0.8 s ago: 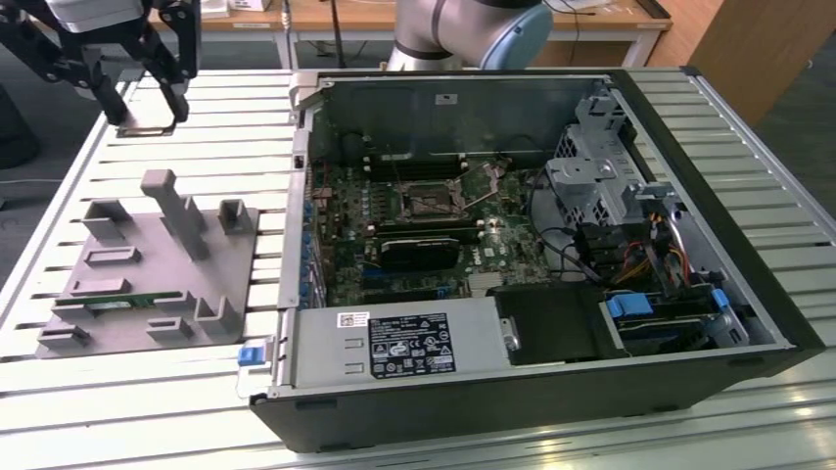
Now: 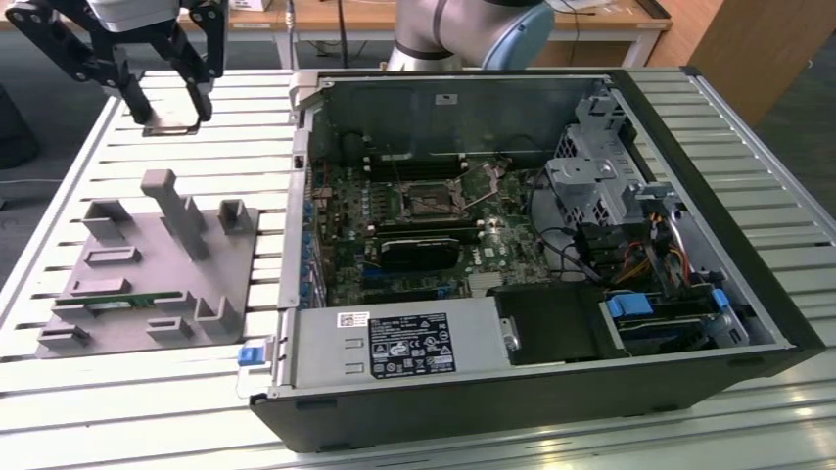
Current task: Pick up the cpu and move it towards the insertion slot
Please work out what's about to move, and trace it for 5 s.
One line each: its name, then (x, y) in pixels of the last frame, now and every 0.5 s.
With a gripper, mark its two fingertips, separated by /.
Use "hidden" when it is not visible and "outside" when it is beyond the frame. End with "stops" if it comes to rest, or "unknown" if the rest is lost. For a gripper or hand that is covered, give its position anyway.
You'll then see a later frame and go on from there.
silver square CPU: (172, 116) (188, 115) (203, 114) (219, 113) (234, 112) (250, 109) (265, 106) (280, 102) (300, 97) (317, 92) (329, 87)
gripper: (205, 116)/(152, 118) (220, 115)/(167, 117) (235, 114)/(183, 116) (249, 114)/(197, 116) (262, 113)/(211, 115) (276, 112)/(225, 114) (292, 108)/(242, 109) (309, 102)/(260, 104) (326, 97)/(278, 99) (342, 93)/(295, 94) (356, 88)/(310, 90)

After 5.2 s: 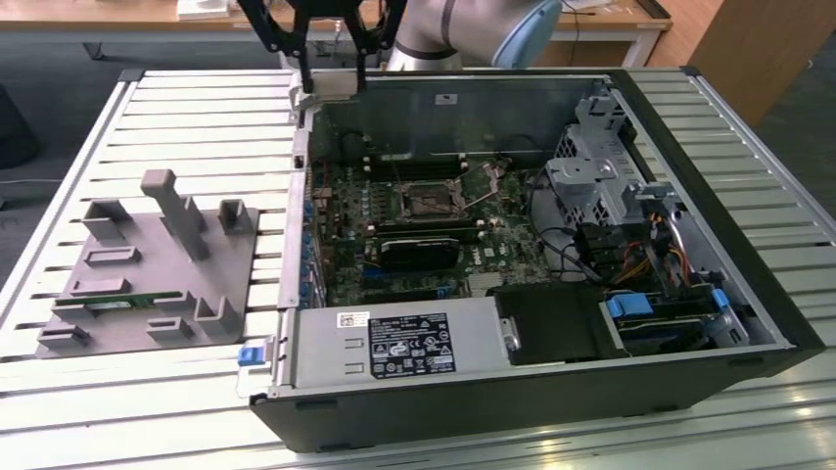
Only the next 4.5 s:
silver square CPU: (334, 85) (347, 81) (360, 78) (371, 74) (381, 72) (394, 70) (409, 68) (425, 67) (439, 66) (449, 65)
gripper: (360, 86)/(314, 88) (370, 82)/(325, 84) (381, 79)/(337, 80) (393, 75)/(349, 76) (405, 72)/(362, 73) (417, 69)/(374, 70) (431, 68)/(390, 70) (447, 68)/(405, 69) (461, 67)/(420, 69) (471, 67)/(431, 68)

